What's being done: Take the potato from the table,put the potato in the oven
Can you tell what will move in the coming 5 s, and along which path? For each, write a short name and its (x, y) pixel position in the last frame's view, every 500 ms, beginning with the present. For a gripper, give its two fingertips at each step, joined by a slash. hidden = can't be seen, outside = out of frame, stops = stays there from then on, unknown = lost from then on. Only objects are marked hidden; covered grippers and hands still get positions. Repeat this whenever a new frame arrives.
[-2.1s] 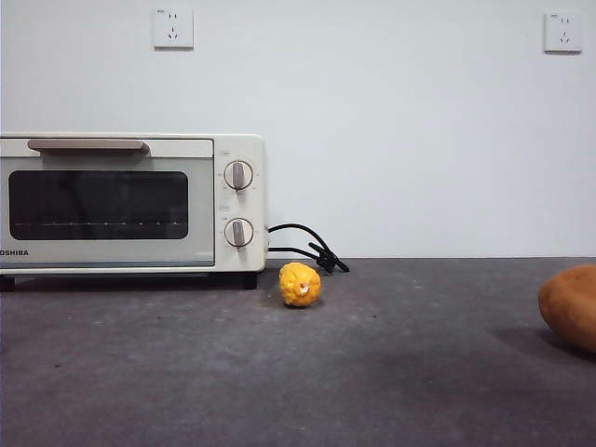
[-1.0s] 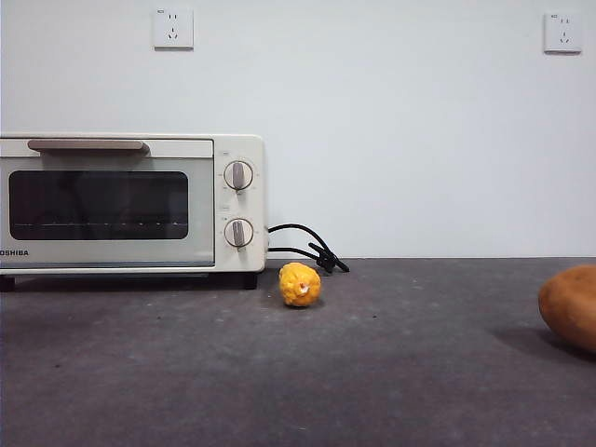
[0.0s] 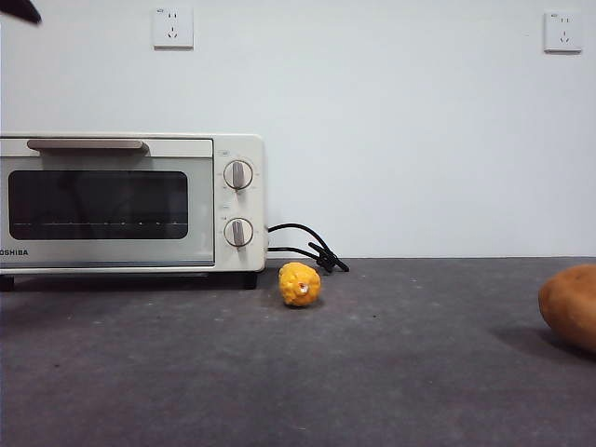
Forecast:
oven door with glass window and handle: (104, 202) (104, 202) (104, 202) (104, 202) (104, 202) (104, 202) (104, 202) (102, 203) (101, 204) (97, 210) (96, 231)
left gripper: (38, 23)/(41, 20) (56, 82)/(59, 79) (74, 102)/(77, 100) (86, 109)/(89, 107) (71, 139)/(74, 137) (70, 139)/(72, 137) (73, 141)/(75, 139) (66, 142)/(70, 140) (57, 145)/(61, 143) (33, 169)/(39, 168) (12, 223)/(19, 222)

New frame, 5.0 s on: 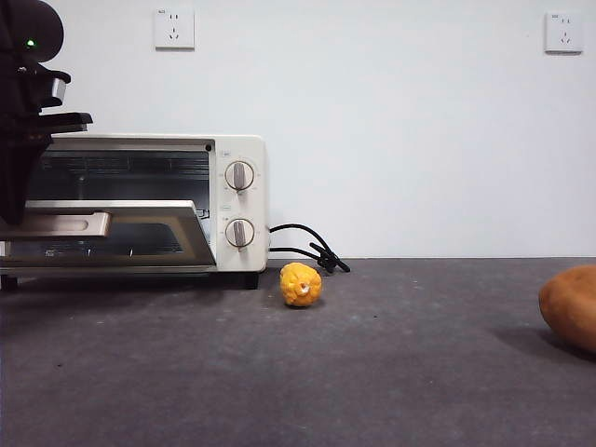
oven door with glass window and handle: (96, 232) (96, 235) (91, 277) stops
brown potato: (581, 308) (581, 308) (581, 308) (581, 308) (581, 308) (581, 308) (581, 308) (581, 308) (582, 309) (563, 229) (387, 84)
left gripper: (11, 225)/(18, 224) (7, 229)/(14, 228) (20, 202)/(21, 201) (52, 161)/(57, 159) outside outside outside outside outside outside outside
right gripper: outside outside outside outside outside (555, 101)/(594, 101) (541, 185)/(594, 183) (530, 287)/(594, 283) (542, 318)/(594, 312) (525, 240)/(583, 230) (346, 88)/(418, 84)

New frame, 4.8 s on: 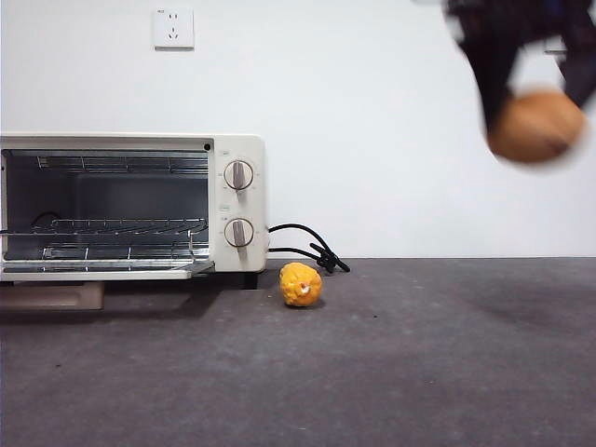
brown potato: (536, 127) (204, 32) (100, 89) (114, 164) (139, 168) (140, 194) (139, 196) (139, 197) (140, 204) stops
right gripper: (491, 134)/(565, 121) (169, 31)/(238, 38) (71, 82)/(135, 96) (87, 154)/(146, 170) (113, 161)/(167, 176) (115, 187)/(168, 200) (115, 190)/(167, 202) (109, 189)/(170, 205) (100, 186)/(174, 209) (74, 178)/(164, 198) (123, 159)/(176, 162)

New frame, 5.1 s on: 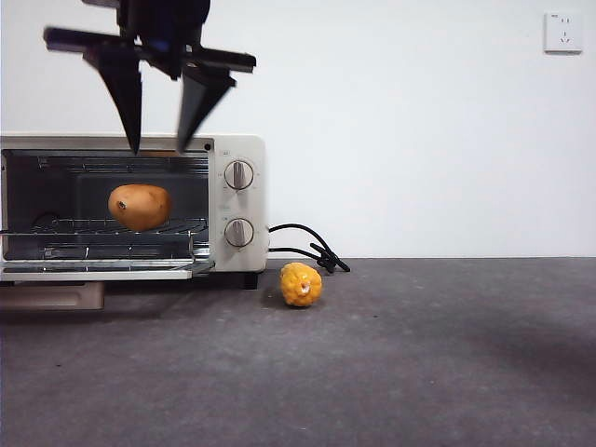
oven door with glass window and handle: (91, 277) (91, 277) (91, 277) (91, 277) (91, 277) (91, 277) (91, 273) (94, 248) (96, 221) (100, 205) (104, 202)
brown potato: (140, 207) (140, 207) (140, 207) (140, 207) (140, 207) (140, 207) (140, 205) (143, 199) (148, 196) (153, 196) (157, 200)

